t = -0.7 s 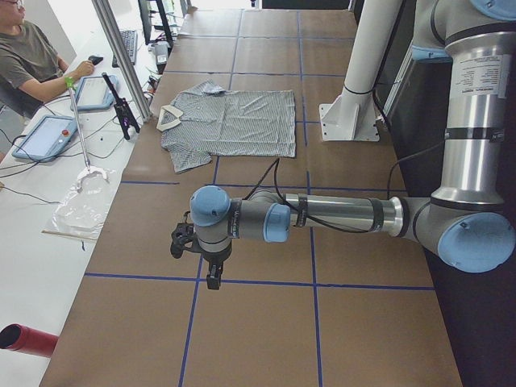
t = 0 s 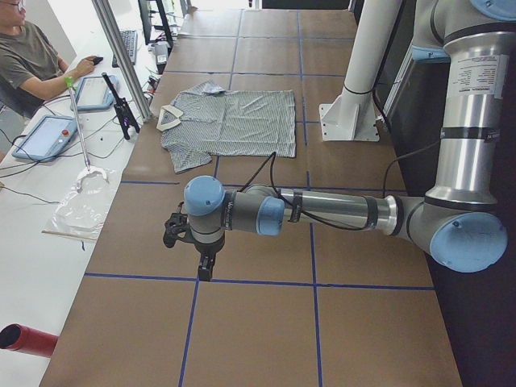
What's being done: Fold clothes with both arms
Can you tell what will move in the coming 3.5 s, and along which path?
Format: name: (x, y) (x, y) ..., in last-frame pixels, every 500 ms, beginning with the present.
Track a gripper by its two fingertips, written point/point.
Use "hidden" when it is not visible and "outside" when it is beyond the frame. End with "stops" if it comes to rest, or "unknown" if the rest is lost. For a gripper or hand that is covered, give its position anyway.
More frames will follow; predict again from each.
left gripper: (204, 281)/(206, 277) (187, 249)/(190, 245) (173, 221)/(176, 218) (169, 212)/(172, 209) stops
right gripper: outside (230, 23)/(231, 21) (220, 40)/(221, 38) (212, 61)/(213, 59) (210, 76)/(211, 74) (210, 83)/(210, 81) (211, 84)/(211, 82) (208, 80)/(209, 78)

